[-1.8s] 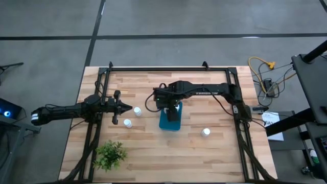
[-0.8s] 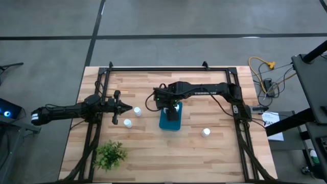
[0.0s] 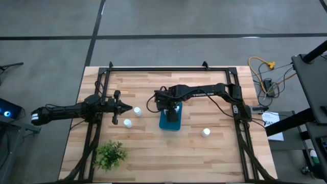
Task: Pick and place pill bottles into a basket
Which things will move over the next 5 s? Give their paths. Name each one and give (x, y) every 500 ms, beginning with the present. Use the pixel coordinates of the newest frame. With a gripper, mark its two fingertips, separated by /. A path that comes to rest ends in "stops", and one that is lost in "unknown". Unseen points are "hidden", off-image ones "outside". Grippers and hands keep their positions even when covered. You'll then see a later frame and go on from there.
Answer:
robot's right gripper: (167, 113)/(167, 108) (167, 114)/(166, 109) (166, 114)/(166, 109) (168, 115)/(167, 110) (166, 115)/(166, 111) (167, 115)/(166, 109) (167, 115)/(166, 109) (166, 115)/(166, 109) (168, 114)/(167, 108) (174, 120)/(173, 114) (179, 132)/(177, 125)

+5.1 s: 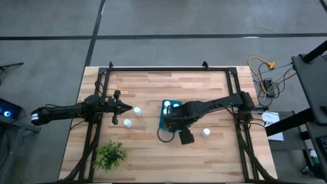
robot's right gripper: (181, 133)/(179, 126) (193, 129)/(192, 122) (206, 128)/(205, 121) (205, 132)/(204, 125) (206, 135)/(205, 128) (206, 135)/(205, 128) (206, 135)/(204, 128) (206, 135)/(205, 128) (207, 135)/(206, 129) (206, 135)/(206, 130) (205, 135)/(204, 131)

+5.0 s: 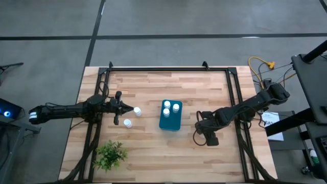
white pill bottle: hidden (195, 127) (189, 124) (181, 119) (176, 115) stops
robot's right gripper: (205, 135)/(204, 131) (200, 131)/(199, 127) (192, 124)/(191, 120) (183, 120)/(182, 115) (178, 115)/(177, 110) (177, 117)/(176, 113) (175, 117)/(174, 113) (176, 115)/(175, 111) (176, 116)/(175, 111) (177, 116)/(176, 110) (172, 112)/(171, 107)

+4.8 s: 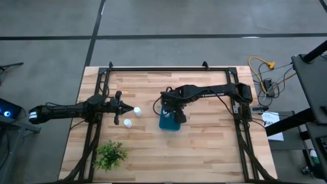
robot's left gripper: (134, 108)/(134, 109) (134, 108)/(134, 109) (134, 108)/(134, 108) (134, 107)/(134, 108) (133, 107)/(133, 107) (133, 106)/(133, 107) (132, 104)/(132, 104) (132, 99)/(132, 100) (135, 97)/(135, 98) (134, 97)/(133, 100) (135, 102)/(131, 112)
robot's right gripper: (174, 114)/(173, 108) (168, 111)/(167, 109) (177, 110)/(177, 109) (191, 108)/(190, 107) (202, 108)/(202, 107) (206, 107)/(206, 106) stops

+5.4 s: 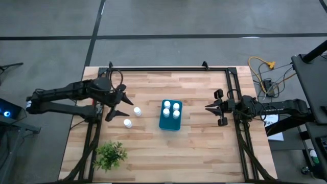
robot's left gripper: (132, 104)/(128, 114) (131, 104)/(128, 114) (130, 114)/(127, 124) (130, 115)/(129, 125) (125, 116)/(125, 125) (127, 118)/(127, 127) (129, 117)/(129, 126) (129, 118)/(129, 127) (131, 119)/(131, 128) stops

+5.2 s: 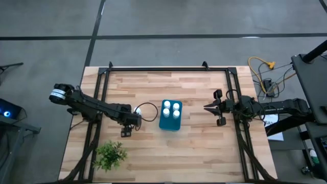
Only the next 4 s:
white pill bottle: hidden hidden hidden (142, 125) (152, 124) (162, 124) (167, 122) (171, 123) (174, 123)
robot's left gripper: (132, 120)/(132, 129) (132, 122)/(132, 127) (133, 123)/(132, 128) (142, 121)/(141, 127) (151, 119)/(150, 124) (161, 119)/(159, 125) (167, 117)/(165, 122) (171, 117)/(169, 123) (174, 117)/(172, 123)

